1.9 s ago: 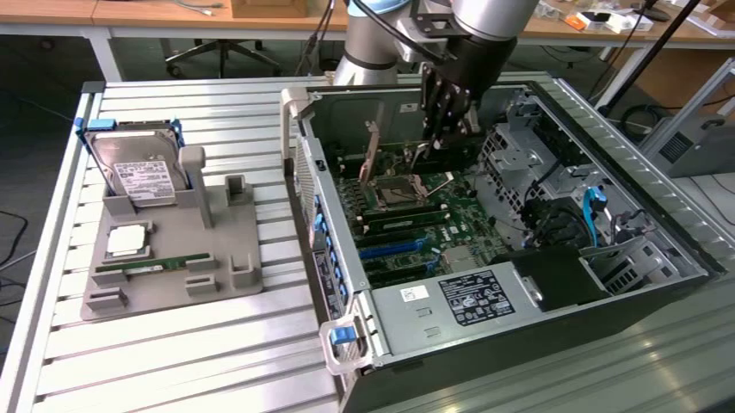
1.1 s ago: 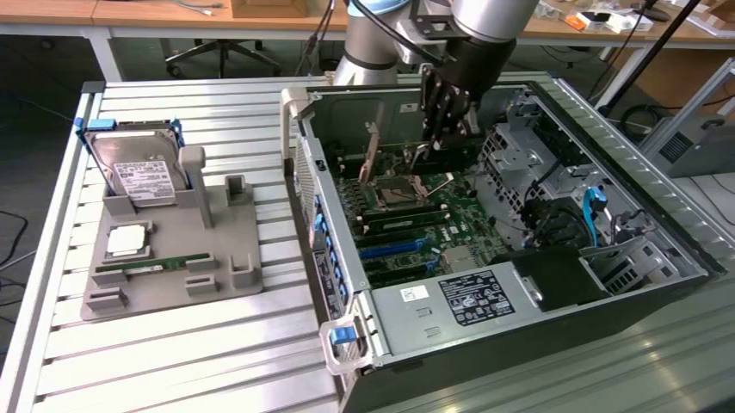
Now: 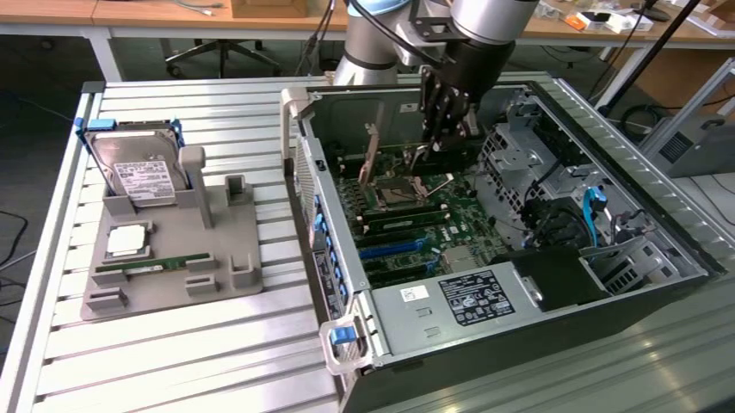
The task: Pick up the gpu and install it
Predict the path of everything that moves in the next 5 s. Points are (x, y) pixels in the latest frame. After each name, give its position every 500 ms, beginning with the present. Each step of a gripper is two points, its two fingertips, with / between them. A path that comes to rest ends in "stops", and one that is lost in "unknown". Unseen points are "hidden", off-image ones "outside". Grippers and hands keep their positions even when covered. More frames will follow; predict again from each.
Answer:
graphics card with metal bracket: (416, 161) (416, 161) (416, 162) (415, 163) (415, 165) (415, 167) (416, 169) (417, 171) stops

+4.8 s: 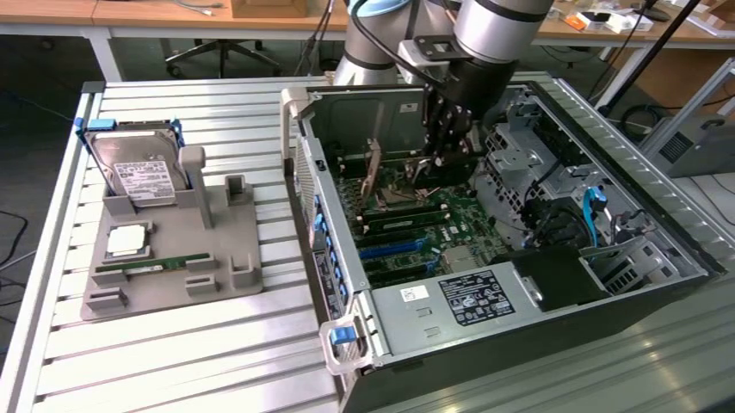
graphics card with metal bracket: (419, 174) (420, 176) (421, 178) (421, 180) (422, 183) (424, 186) (425, 190) (426, 192) stops
gripper: (428, 160)/(432, 169) (428, 161)/(433, 171) (429, 163)/(434, 172) (430, 164)/(434, 173) (431, 166)/(435, 175) (434, 171)/(438, 181) (435, 173)/(440, 183) (436, 175)/(441, 185) stops

